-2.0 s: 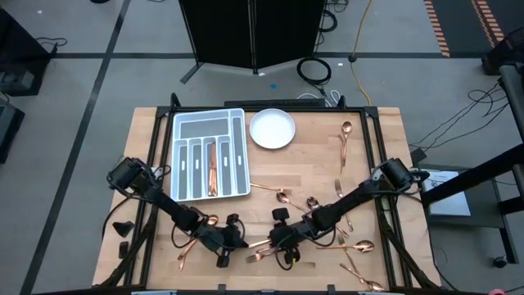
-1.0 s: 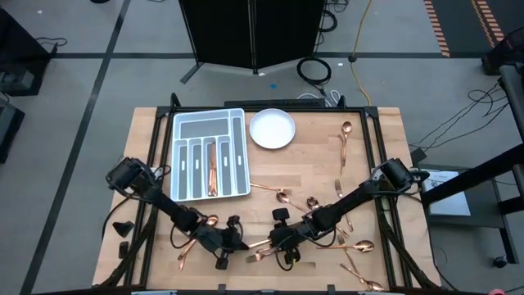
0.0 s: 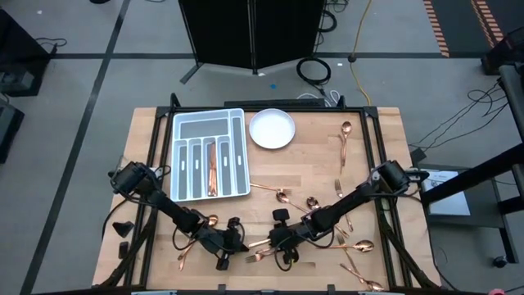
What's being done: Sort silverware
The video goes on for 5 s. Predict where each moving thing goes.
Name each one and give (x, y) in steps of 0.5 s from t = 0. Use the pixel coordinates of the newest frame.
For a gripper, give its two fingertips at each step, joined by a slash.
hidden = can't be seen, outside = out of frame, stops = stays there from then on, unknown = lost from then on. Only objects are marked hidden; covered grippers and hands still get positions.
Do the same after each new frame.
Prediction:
copper knife: (274, 238) (273, 239) (272, 235) (270, 230) (269, 229) (269, 229) (269, 231) (269, 231) (269, 233) (268, 233) (268, 227)
robot's left gripper: (247, 250)/(247, 251) (248, 250)/(248, 250) (253, 241)/(252, 246) (252, 230)/(252, 241) (251, 230)/(251, 240) (249, 232)/(249, 236) (248, 232)/(248, 234) (251, 232)/(251, 233) (254, 231)/(253, 232) (257, 228)/(256, 238) (253, 223)/(253, 234)
robot's right gripper: (271, 243)/(270, 237) (270, 240)/(270, 240) (264, 239)/(264, 238) (257, 234)/(257, 233) (254, 232)/(254, 232) (255, 226)/(255, 226) (257, 225)/(257, 225) (263, 233)/(262, 231) (264, 236)/(263, 230) (261, 230)/(261, 229) (256, 228)/(256, 228)

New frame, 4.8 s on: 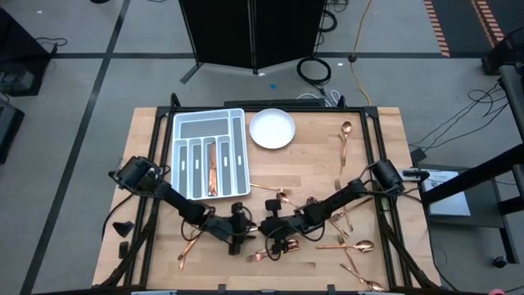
copper knife: (268, 228) (268, 225) (268, 225) (264, 225) (262, 225) (261, 223) (261, 222) (261, 223) (260, 228) (257, 231) (257, 231)
robot's left gripper: (255, 225)/(255, 236) (250, 224)/(251, 228) (253, 227)/(253, 227) (253, 224)/(253, 224) (253, 222)/(253, 225) (252, 221)/(251, 232) (252, 224)/(252, 224) (252, 224)/(252, 224) (253, 228)/(253, 228) (249, 228)/(249, 228) (238, 223)/(237, 231)
robot's right gripper: (259, 227)/(259, 227) (255, 225)/(255, 225) (266, 226)/(266, 219) (278, 228)/(277, 219) (276, 224)/(276, 224) (270, 214)/(270, 214) (272, 214)/(272, 214) (268, 211)/(268, 210) (272, 227)/(273, 215) (274, 224)/(274, 223) (271, 222)/(271, 221)

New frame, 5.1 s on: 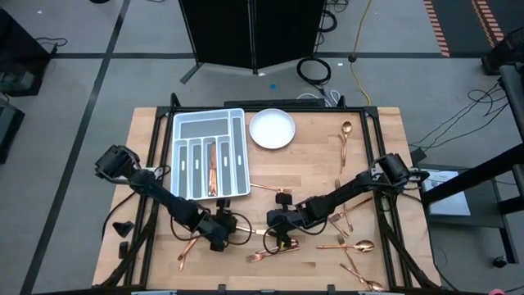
robot's right gripper: (270, 222)/(271, 220) (269, 223)/(269, 220) (264, 227)/(264, 224) (272, 233)/(271, 225) (283, 233)/(284, 221) (299, 225)/(303, 224) (293, 227)/(298, 226) (289, 227)/(295, 226) (290, 224)/(295, 223) (288, 218)/(294, 217) (288, 220)/(294, 219)

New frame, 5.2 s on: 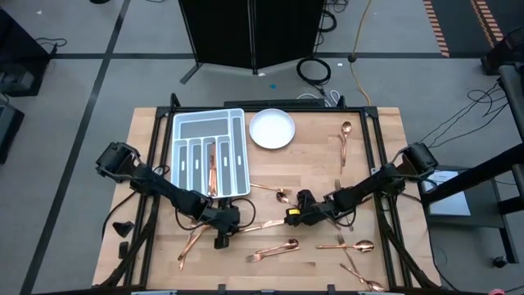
robot's left gripper: (235, 229)/(235, 229) (235, 229)/(235, 229) (235, 229)/(235, 229) (236, 229)/(236, 229) (241, 227)/(241, 227) (240, 230)/(240, 230) (225, 238)/(225, 238) stops
robot's right gripper: (289, 221)/(294, 220) (286, 225)/(291, 224) (279, 226)/(284, 225) (276, 233)/(279, 228) (282, 236)/(279, 228) (286, 226)/(281, 220) (283, 224)/(279, 218) (283, 224)/(279, 218) (287, 224)/(283, 218) (287, 226)/(283, 220) (281, 224)/(278, 218)

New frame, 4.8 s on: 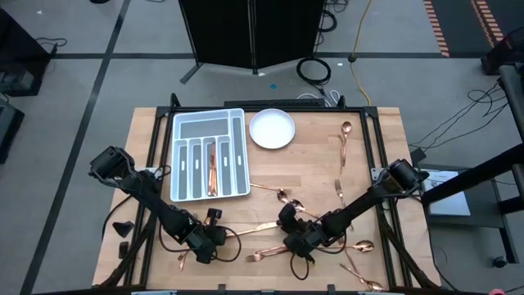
copper knife: (255, 229) (255, 228) (255, 228) (256, 226) (257, 225) (258, 222) (259, 219) (261, 218) (261, 215) (212, 177) (205, 166)
robot's left gripper: (225, 238)/(225, 238) (224, 239)/(224, 239) (224, 239)/(224, 239) (225, 238)/(225, 238) (235, 235)/(235, 235) (235, 234)/(235, 234) (245, 223)/(245, 229) (248, 218)/(248, 230) (246, 215)/(246, 216) (235, 198)/(235, 199) (201, 171)/(201, 171)
robot's right gripper: (281, 227)/(277, 222) (285, 220)/(282, 216) (285, 217)/(283, 213) (284, 215)/(283, 215) (284, 214)/(284, 214) (282, 212)/(282, 212) (282, 213)/(282, 213) (283, 213)/(283, 213) (282, 211)/(282, 211) (286, 198)/(287, 195) (290, 185)/(290, 183)

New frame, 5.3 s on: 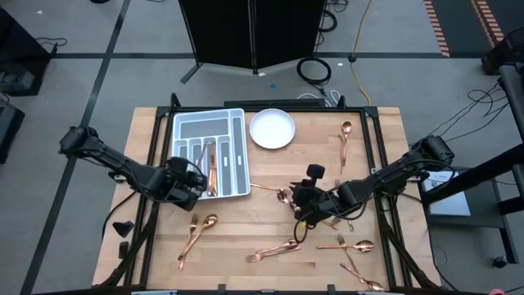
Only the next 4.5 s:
copper knife: (201, 160) (206, 161) (207, 164) (209, 166) stops
robot's left gripper: (197, 173)/(197, 173) (204, 173)/(205, 173) (205, 175)/(206, 174) (206, 174)/(213, 175) (222, 172)/(226, 178) (243, 180)/(247, 188) (263, 195)/(263, 204) (235, 177)/(236, 187) stops
robot's right gripper: (290, 185)/(291, 182) (290, 185)/(291, 182) (290, 185)/(291, 182) (290, 185)/(291, 182) (290, 185)/(290, 182) (287, 185)/(288, 183) (310, 208)/(311, 206) (334, 230)/(335, 227) (343, 241)/(343, 236) (325, 223)/(328, 216)

